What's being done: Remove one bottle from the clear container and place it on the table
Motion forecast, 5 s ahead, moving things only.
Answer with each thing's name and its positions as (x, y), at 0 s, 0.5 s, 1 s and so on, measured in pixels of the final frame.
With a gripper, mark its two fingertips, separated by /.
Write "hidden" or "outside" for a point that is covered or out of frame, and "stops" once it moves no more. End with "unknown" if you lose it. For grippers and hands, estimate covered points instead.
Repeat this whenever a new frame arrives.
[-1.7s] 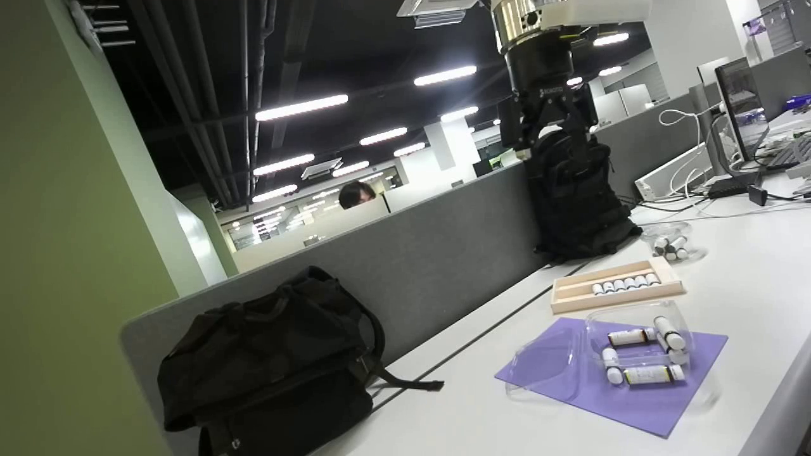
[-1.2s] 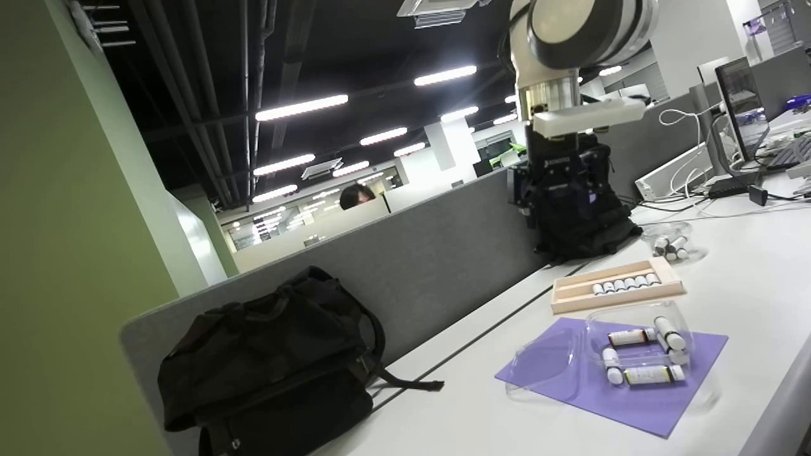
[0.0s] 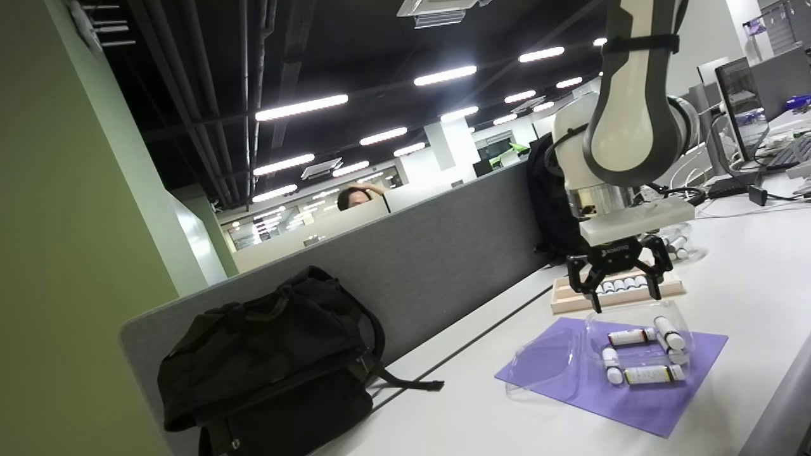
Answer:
small white bottle: (669, 333) (669, 333) (665, 333) (656, 336) (649, 336) (641, 336) (642, 336) (637, 336) (639, 336) stops
clear plastic container with hinged lid: (603, 353) (603, 353) (599, 354) (590, 355) (585, 355) (580, 356) (580, 356) (581, 357) (579, 358) (583, 358) (586, 358)
small white bottle with orange stripe: (631, 337) (631, 337) (629, 337) (621, 338) (615, 338) (609, 338) stops
small white bottle: (612, 366) (612, 366) (609, 366) (599, 366) (594, 366) (588, 366) (588, 364) (589, 365) (587, 369) (590, 366) (593, 364)
small white bottle with yellow stripe: (654, 374) (654, 374) (650, 374) (637, 375) (631, 375) (624, 375) (625, 372) (627, 374) (626, 375) (630, 374) (634, 373)
small white bottle: (673, 348) (673, 348) (668, 349) (657, 351) (650, 351) (642, 351) stops
gripper: (653, 298)/(600, 310) (678, 320)/(625, 336) (684, 330)/(631, 344) (673, 335)/(618, 344) (653, 330)/(598, 334) (638, 327)/(585, 329) (651, 333)/(597, 335) (651, 340)/(605, 342) (648, 347)/(624, 348) (660, 341)/(615, 346) (656, 336)/(603, 343)

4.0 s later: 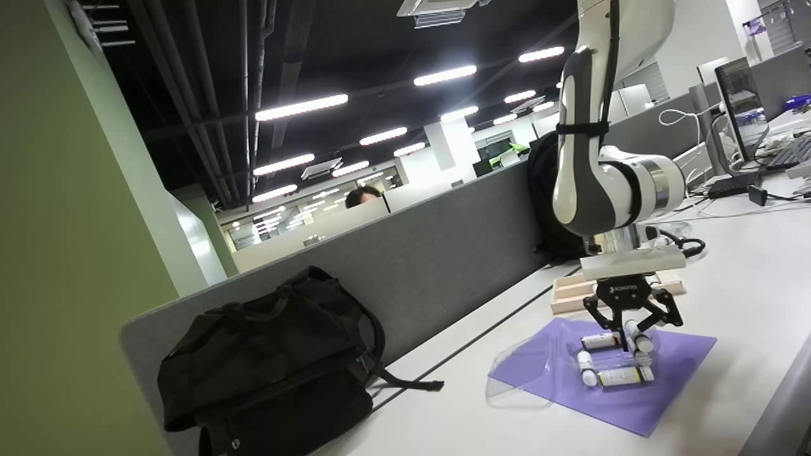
gripper: (648, 347)/(624, 348) (660, 341)/(615, 346) (656, 336)/(603, 343) (662, 342)/(611, 351) (655, 347)/(625, 353) (645, 346)/(633, 348) (660, 345)/(624, 352) (665, 344)/(614, 356) (664, 345)/(613, 358) stops

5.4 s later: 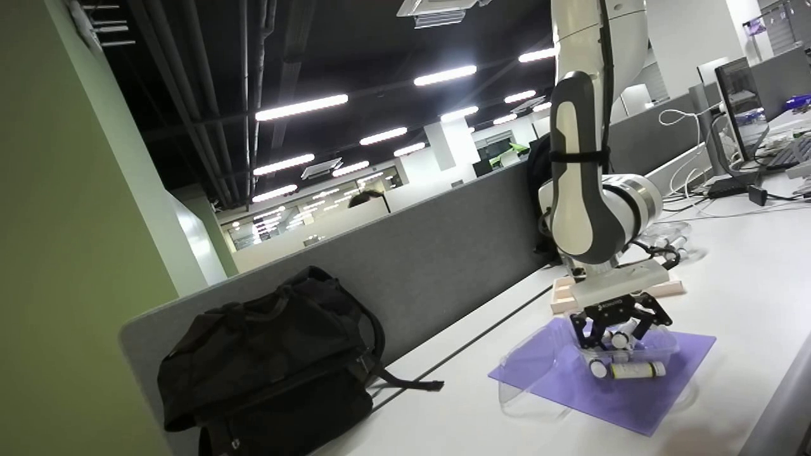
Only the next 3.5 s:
small white bottle: (623, 334) (623, 335) (603, 318) (592, 296) (614, 296) (645, 301) (657, 311) (667, 321)
small white bottle: (621, 350) (636, 347) (639, 348) stops
gripper: (647, 351)/(612, 361) (641, 349)/(626, 353) (618, 335)/(608, 337) (601, 311)/(592, 313) (626, 302)/(617, 303) (662, 315)/(653, 317) (682, 331)/(671, 333) (689, 328)/(661, 333)

